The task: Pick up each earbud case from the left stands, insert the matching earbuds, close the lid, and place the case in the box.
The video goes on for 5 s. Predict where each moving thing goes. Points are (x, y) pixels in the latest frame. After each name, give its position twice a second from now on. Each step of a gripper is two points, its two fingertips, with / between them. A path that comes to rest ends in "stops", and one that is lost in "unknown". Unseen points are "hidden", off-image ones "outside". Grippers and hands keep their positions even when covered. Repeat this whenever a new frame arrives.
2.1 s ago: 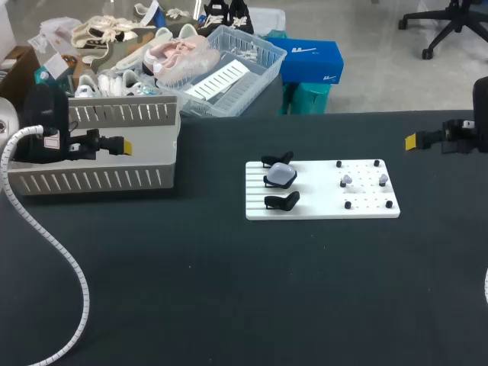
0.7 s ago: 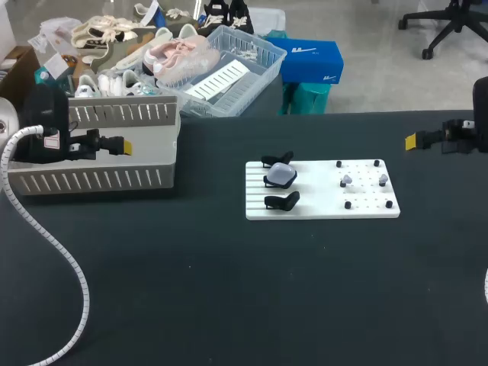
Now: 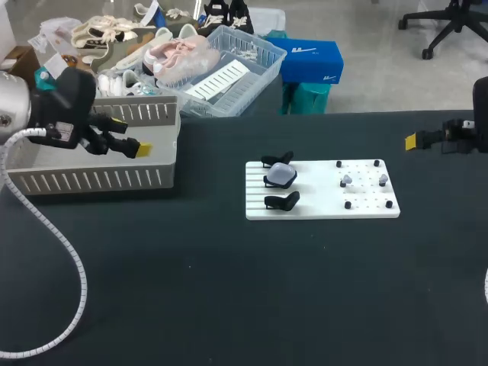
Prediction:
robot's left gripper: (126, 130)/(149, 150) (168, 130)/(175, 162) (195, 138)/(200, 171) (223, 143)/(229, 176) (249, 156)/(255, 186) (259, 161)/(264, 192) (263, 163)/(269, 191) (266, 167)/(272, 186) (271, 170)/(275, 185) stops

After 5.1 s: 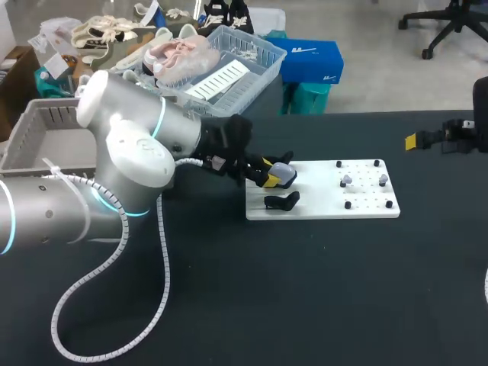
lavender earbud case: (281, 174) (281, 172) (279, 168) (277, 164) (275, 160) (283, 152) (295, 151) (306, 149) (315, 146) stops
robot's left gripper: (273, 172)/(276, 182) (273, 173)/(276, 181) (272, 174)/(275, 181) (271, 166)/(274, 174) (268, 162)/(269, 169) (275, 153)/(277, 161) (288, 153)/(291, 162) (300, 150)/(303, 159) (307, 145)/(310, 154) (311, 146)/(314, 155) (310, 150)/(312, 159)
robot's right gripper: (409, 146)/(442, 149) (409, 146)/(442, 149) (409, 146)/(442, 149) (409, 146)/(442, 149) (409, 146)/(442, 149) (401, 141)/(433, 140) (369, 143)/(399, 139) (345, 153)/(372, 146) (328, 152)/(353, 146) stops

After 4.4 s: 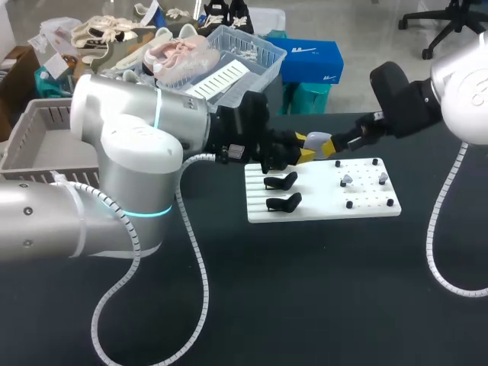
lavender earbud case: (318, 146) (316, 148) (314, 149) (311, 148) (309, 146) stops
robot's left gripper: (310, 146)/(313, 155) (310, 149)/(313, 158) (307, 156)/(310, 165) (304, 147)/(306, 157) stops
robot's right gripper: (326, 152)/(351, 146) (326, 150)/(351, 143) (331, 138)/(357, 131) (348, 141)/(377, 136) (351, 144)/(384, 140) (355, 151)/(389, 149) (354, 153)/(388, 151) (358, 159)/(392, 156) (376, 174)/(411, 166) (378, 191)/(415, 179) (375, 186)/(410, 174)

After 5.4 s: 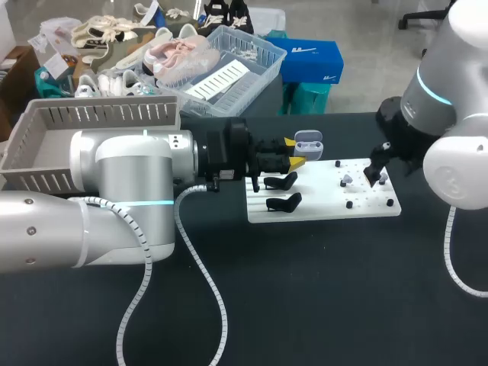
robot's right gripper: (373, 183)/(404, 173) (381, 181)/(398, 175) (379, 182)/(394, 176) (378, 184)/(394, 178) (379, 182)/(393, 177) (379, 182)/(391, 178) (382, 182)/(390, 179) (384, 182)/(390, 180) (385, 174)/(391, 172) (382, 164)/(388, 161) (384, 164)/(390, 162)

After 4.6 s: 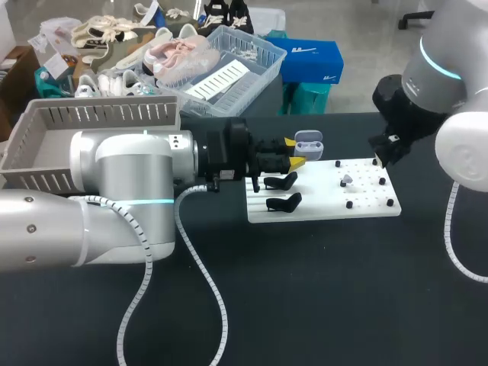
lavender earbud: hidden hidden hidden hidden (369, 156) (349, 143) (329, 130) (320, 131) (315, 136) stops
robot's right gripper: (384, 164)/(390, 161) (384, 164)/(390, 162) (389, 170)/(396, 168) (383, 167)/(391, 168) (364, 159)/(372, 161) (346, 142)/(354, 145) (327, 133)/(335, 136) (316, 133)/(324, 136) (313, 137)/(321, 139) (313, 140)/(321, 143) (315, 141)/(322, 143)

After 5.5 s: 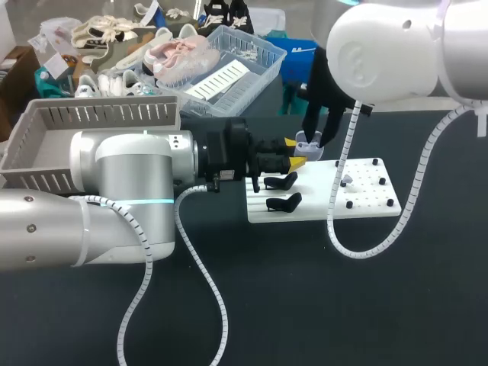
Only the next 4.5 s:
robot's right gripper: (315, 142)/(322, 145) (313, 142)/(321, 144) (312, 143)/(320, 146) (307, 141)/(321, 147) (323, 144)/(342, 151) (349, 165)/(371, 171) (354, 182)/(374, 187) (347, 182)/(364, 186) (346, 180)/(363, 185) (342, 182)/(356, 187)

